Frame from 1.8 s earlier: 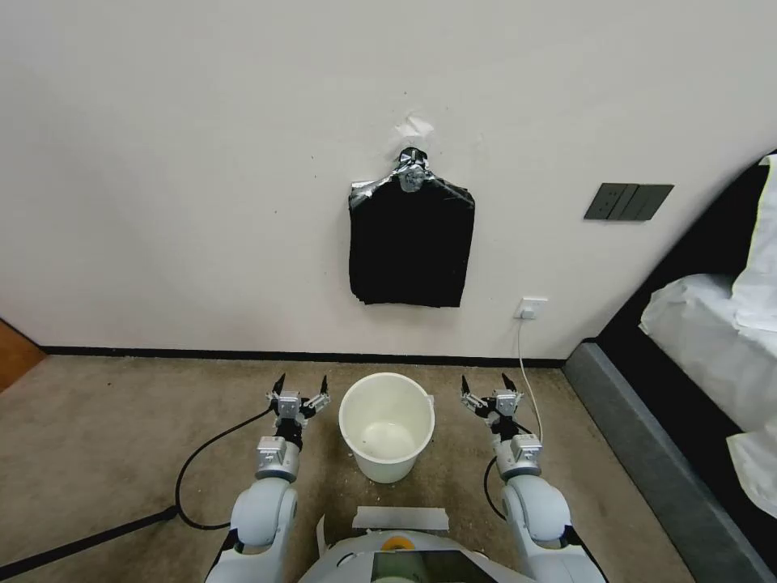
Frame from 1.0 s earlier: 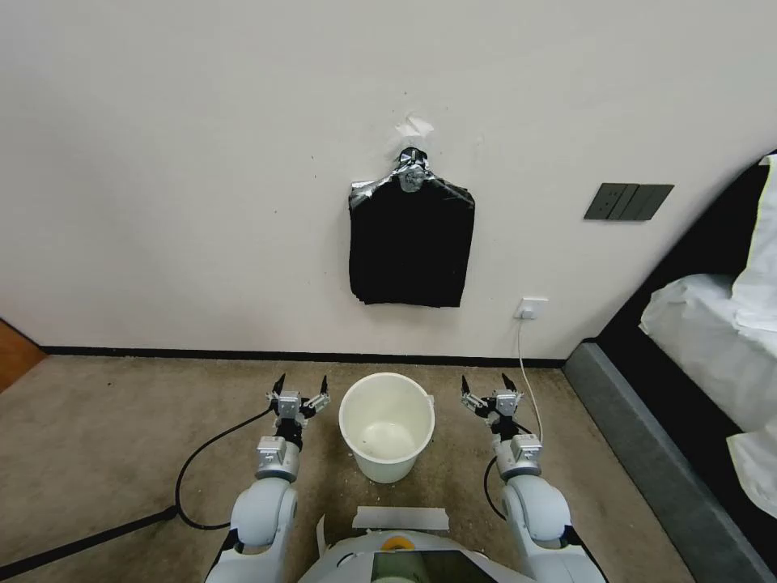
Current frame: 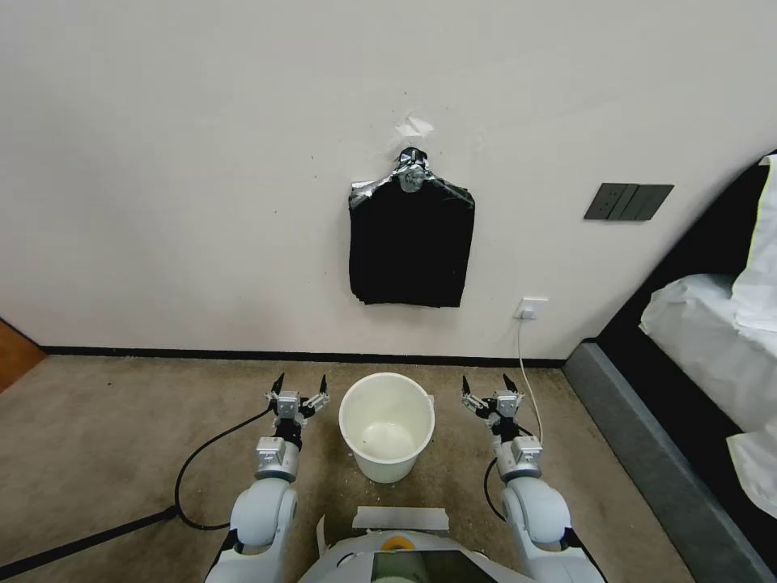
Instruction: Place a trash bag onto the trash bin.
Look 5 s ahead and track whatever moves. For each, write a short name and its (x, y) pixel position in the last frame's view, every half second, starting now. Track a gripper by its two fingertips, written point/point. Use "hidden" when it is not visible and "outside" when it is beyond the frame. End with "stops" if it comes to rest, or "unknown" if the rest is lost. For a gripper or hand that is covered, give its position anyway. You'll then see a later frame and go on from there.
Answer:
robot's left gripper: (283, 375)/(324, 376) (285, 376)/(327, 377) (278, 380)/(320, 381) (256, 386)/(301, 385) (240, 386)/(289, 384) (238, 387)/(287, 384) (230, 389)/(280, 385) (231, 388)/(281, 384) (231, 388)/(281, 384) (233, 388)/(283, 384) (241, 388)/(289, 384)
robot's right gripper: (503, 375)/(464, 376) (516, 383)/(472, 382) (490, 352)/(452, 351) (443, 272)/(417, 260) (429, 218)/(418, 188) (422, 201)/(414, 168) (414, 177)/(406, 141) (410, 170)/(405, 150) (410, 165)/(410, 165) (398, 194)/(398, 194) (397, 241)/(397, 241)

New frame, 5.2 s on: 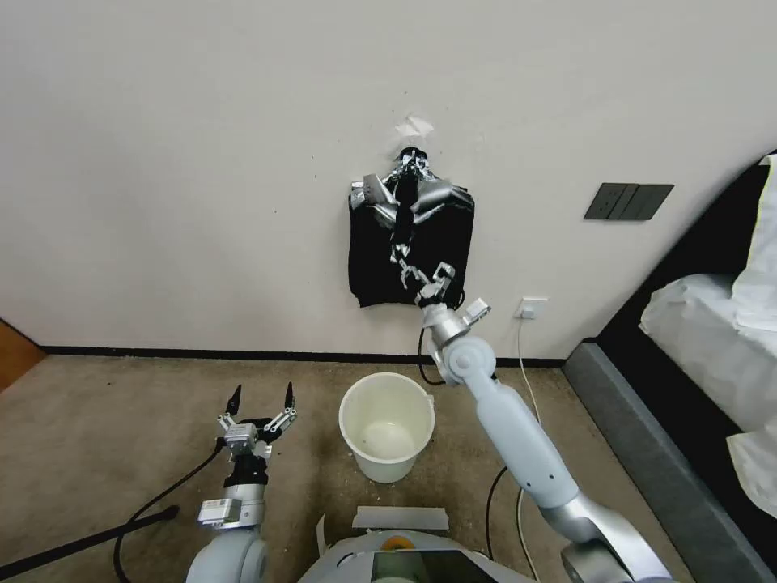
robot's left gripper: (242, 388)/(290, 384) (250, 386)/(297, 383) (255, 385)/(302, 382) (262, 383)/(310, 381) (268, 381)/(314, 380) (270, 381)/(316, 380) (276, 365)/(324, 367) (293, 309)/(342, 324) (338, 265)/(380, 279) (370, 249)/(411, 260) (380, 251)/(419, 260)
robot's right gripper: (396, 252)/(396, 252) (394, 286)/(394, 286) (395, 302)/(395, 302) (395, 326)/(395, 326) (395, 343)/(395, 343) (393, 352)/(393, 352) (400, 327)/(400, 327) (402, 300)/(401, 300) (406, 300)/(406, 300) (411, 298)/(410, 298) (416, 298)/(415, 298)

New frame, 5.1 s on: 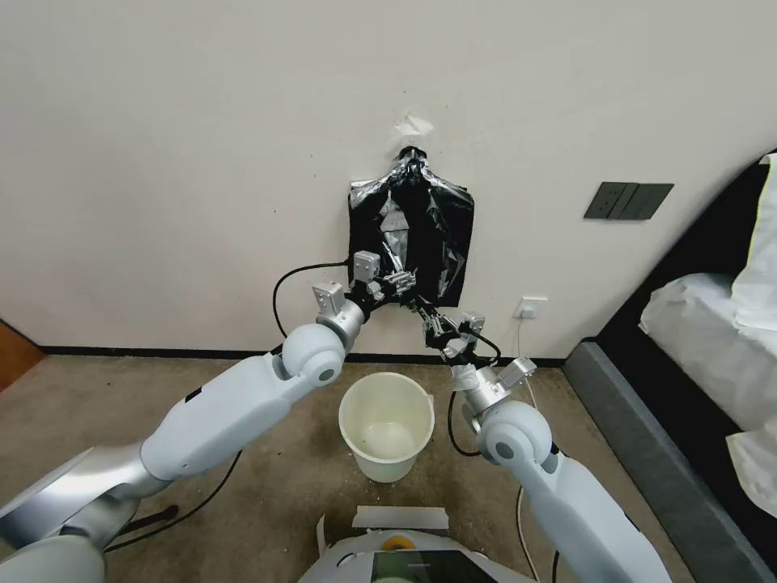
black plastic trash bag: (409, 238) (409, 238) (408, 239) (403, 241) (397, 242) (401, 242) (402, 242) (401, 242) (399, 245) (401, 260) (393, 306)
robot's left gripper: (384, 251)/(419, 259) (395, 250)/(408, 252) (395, 247)/(395, 247) (373, 232)/(373, 232) (374, 234)/(374, 234) (382, 230)/(382, 230) (382, 224)/(382, 224) (378, 231)/(379, 231) (355, 246)/(355, 246) (349, 258)/(349, 258) (351, 280)/(351, 280)
robot's right gripper: (416, 298)/(416, 298) (416, 298)/(416, 298) (416, 298)/(416, 298) (441, 305)/(429, 305) (464, 279)/(424, 299) (440, 254)/(399, 282) (431, 263)/(411, 276) (421, 272)/(421, 272) (413, 261)/(412, 261) (402, 280)/(402, 280) (403, 295)/(403, 296)

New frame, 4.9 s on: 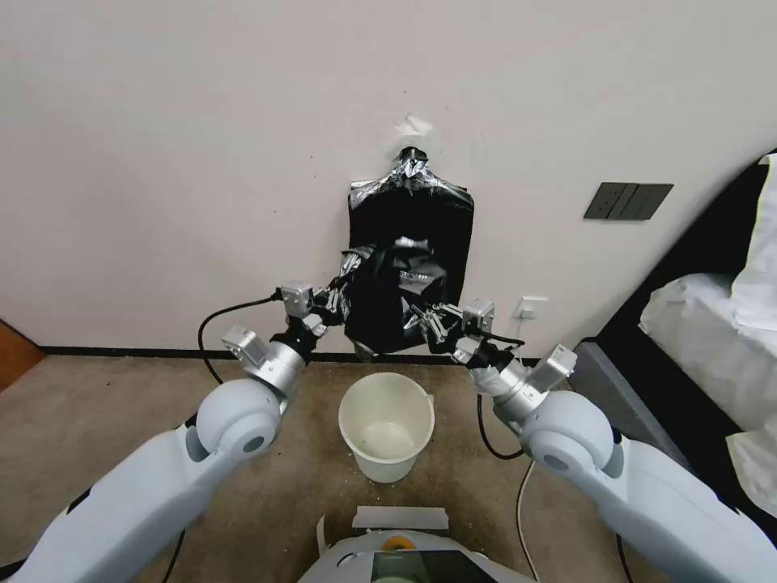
black plastic trash bag: (393, 299) (392, 334) (391, 369) (391, 380) (391, 390) (391, 400) (390, 407) (389, 414) (387, 419) (386, 425) (386, 428)
robot's left gripper: (351, 276)/(351, 276) (350, 291)/(350, 291) (350, 303)/(350, 303) (349, 330)/(350, 330) (356, 350)/(356, 350) (354, 375)/(354, 375) (351, 397)/(351, 397) (342, 415)/(343, 415) (340, 438)/(340, 438) (336, 452)/(336, 452) (337, 454)/(337, 454)
robot's right gripper: (402, 293)/(402, 293) (405, 302)/(404, 302) (400, 310)/(400, 310) (405, 339)/(404, 339) (417, 358)/(417, 358) (427, 383)/(427, 383) (433, 403)/(432, 403) (437, 416)/(437, 416) (437, 433)/(437, 433) (434, 443)/(434, 443) (433, 447)/(433, 447)

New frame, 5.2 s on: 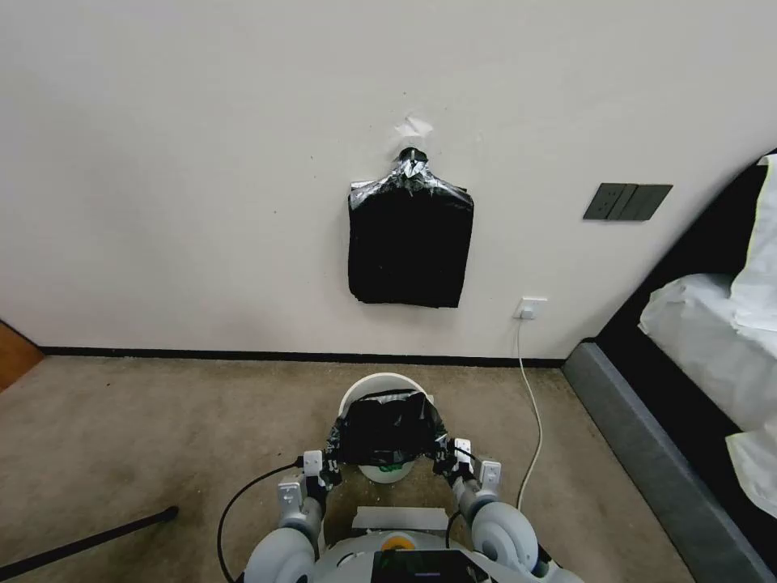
robot's left gripper: (334, 450)/(334, 450) (329, 436)/(329, 436) (320, 440)/(332, 439) (293, 450)/(333, 448) (281, 433)/(325, 433) (272, 416)/(318, 420) (272, 419)/(319, 425) (265, 428)/(314, 433) (262, 429)/(312, 433) (257, 425)/(307, 428) (258, 422)/(309, 425)
robot's right gripper: (434, 444)/(433, 444) (438, 439)/(438, 439) (446, 442)/(432, 441) (465, 451)/(427, 450) (462, 417)/(424, 425) (451, 355)/(421, 367) (416, 347)/(396, 368) (399, 363)/(388, 388) (391, 376)/(386, 389) (388, 385)/(387, 386) (391, 381)/(390, 382)

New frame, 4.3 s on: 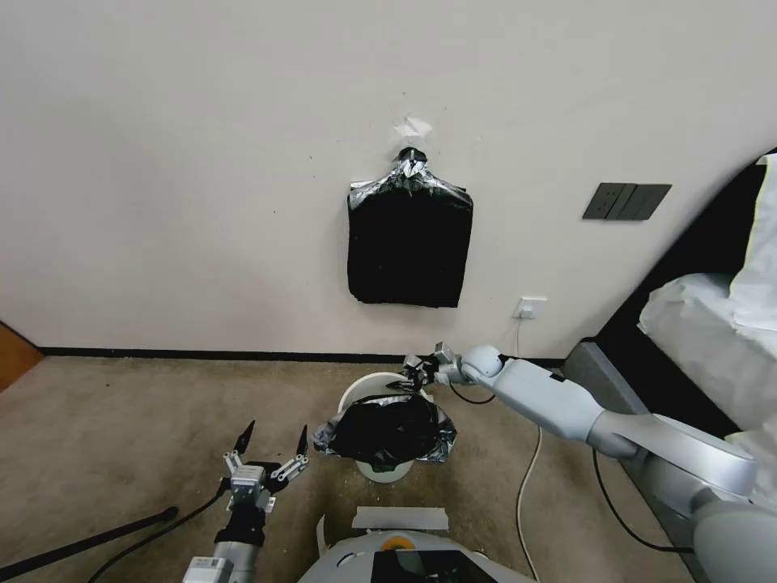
black plastic trash bag: (385, 432) (386, 426) (387, 420) (386, 414) (388, 398) (383, 410) (386, 411) (373, 411) stops
white plastic trash bin: (386, 426) (390, 419) (394, 411) (396, 406) (404, 398) (401, 412) (403, 414) (392, 414) stops
robot's left gripper: (255, 424)/(306, 427) (257, 424)/(307, 427) (263, 418)/(313, 421) (269, 414)/(317, 417) (270, 410)/(318, 414) (269, 408)/(317, 411) (270, 409)/(318, 412) (272, 409)/(320, 412) (273, 407)/(321, 411) (270, 404)/(319, 407) (270, 399)/(317, 403)
robot's right gripper: (389, 383)/(387, 387) (389, 383)/(388, 384) (411, 376)/(409, 376) (424, 375)/(422, 375) (442, 385)/(441, 385) (438, 406)/(436, 405) (441, 412)/(436, 409) (456, 403)/(434, 392) (435, 378)/(398, 389) (404, 376)/(370, 393) (398, 382)/(379, 391)

